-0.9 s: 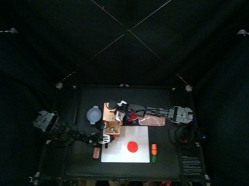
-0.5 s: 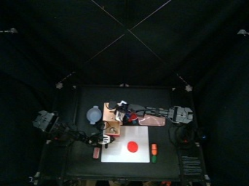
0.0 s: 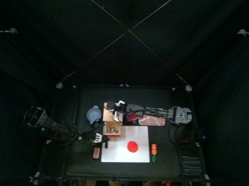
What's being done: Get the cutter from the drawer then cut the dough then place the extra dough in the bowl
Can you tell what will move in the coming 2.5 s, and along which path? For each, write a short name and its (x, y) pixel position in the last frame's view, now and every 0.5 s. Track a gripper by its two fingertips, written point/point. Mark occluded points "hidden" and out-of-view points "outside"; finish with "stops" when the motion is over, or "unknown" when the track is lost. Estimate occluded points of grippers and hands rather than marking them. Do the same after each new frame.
round metal cutter: (113, 130) (113, 130) (113, 130) (113, 130) (116, 129) (120, 128)
left gripper: (110, 139)/(108, 142) (105, 126)/(104, 132) (103, 121)/(103, 127) stops
right gripper: (113, 114)/(114, 111) (112, 128)/(112, 123) (112, 131)/(112, 126) (113, 132)/(113, 129) (116, 130)/(116, 128) (119, 128)/(119, 127)

